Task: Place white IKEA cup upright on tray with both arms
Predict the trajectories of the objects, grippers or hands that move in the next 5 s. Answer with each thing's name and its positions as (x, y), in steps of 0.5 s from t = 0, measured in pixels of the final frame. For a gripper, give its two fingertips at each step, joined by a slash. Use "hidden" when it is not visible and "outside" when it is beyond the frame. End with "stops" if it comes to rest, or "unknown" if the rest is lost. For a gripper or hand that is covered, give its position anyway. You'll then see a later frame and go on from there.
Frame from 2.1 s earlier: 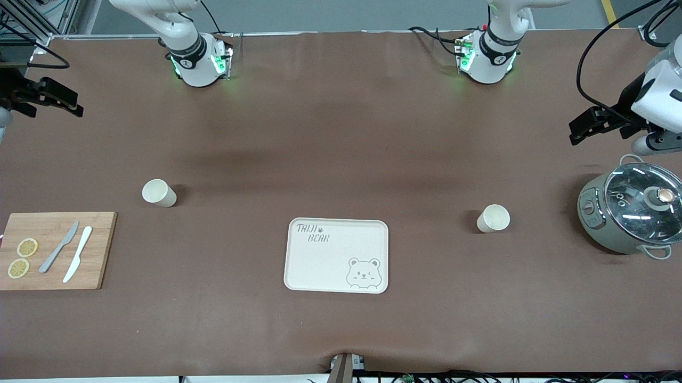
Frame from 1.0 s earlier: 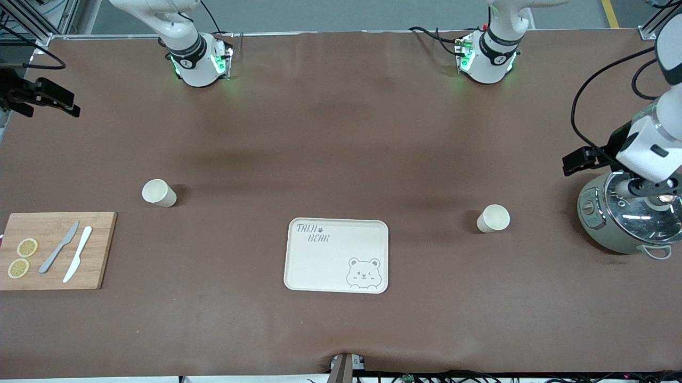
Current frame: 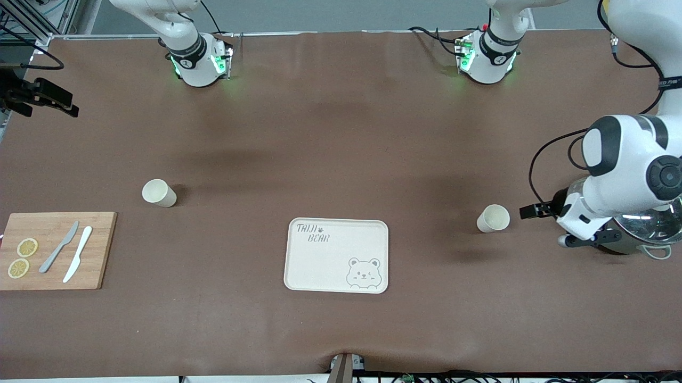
white cup: (493, 218) (493, 218) (493, 218) (492, 223) (479, 232) (459, 240) (438, 249) (401, 256) (374, 252) (368, 250) (368, 250)
white cup: (159, 193) (159, 193) (159, 193) (159, 193) (159, 193) (159, 193) (159, 193) (159, 193) (160, 191) (160, 189) (189, 199)
robot's left gripper: (523, 216)/(554, 211) (499, 215)/(524, 212) (496, 217)/(512, 215) (501, 220)/(502, 220) (501, 229)/(502, 229) (488, 235)/(488, 235) (453, 237)/(453, 237) (407, 251)/(408, 251) (374, 243)/(375, 243) (370, 249)/(377, 240) (423, 265)/(445, 242)
robot's right gripper: (33, 113)/(76, 113) (33, 113)/(76, 113) (31, 113)/(74, 114) (52, 143)/(92, 143) (59, 154)/(96, 156) (86, 176)/(117, 179) (114, 185)/(141, 187) (138, 187)/(152, 188) (148, 187)/(149, 187) (145, 182)/(146, 182) (173, 194)/(174, 195)

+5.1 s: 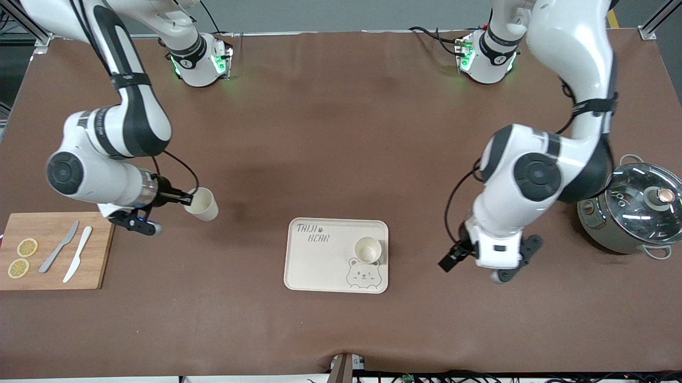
white cup: (200, 203) (248, 214) (295, 223) (299, 231) stops
robot's left gripper: (447, 265)/(472, 242) (531, 260)/(560, 237) (606, 237)/(645, 221) (606, 200)/(648, 185) (586, 161)/(628, 150) (593, 143)/(638, 135) (585, 144)/(631, 138) (584, 142)/(630, 136) (586, 142)/(631, 136) (584, 141)/(630, 135) (580, 138)/(626, 132)
robot's right gripper: (190, 198)/(191, 198) (239, 205)/(240, 205) (290, 213)/(290, 214) (295, 222)/(296, 223) (295, 221)/(301, 229) (266, 203)/(285, 227) (199, 202)/(225, 223) (130, 200)/(162, 217) (76, 181)/(116, 185) (44, 142)/(87, 142) (34, 134)/(78, 134)

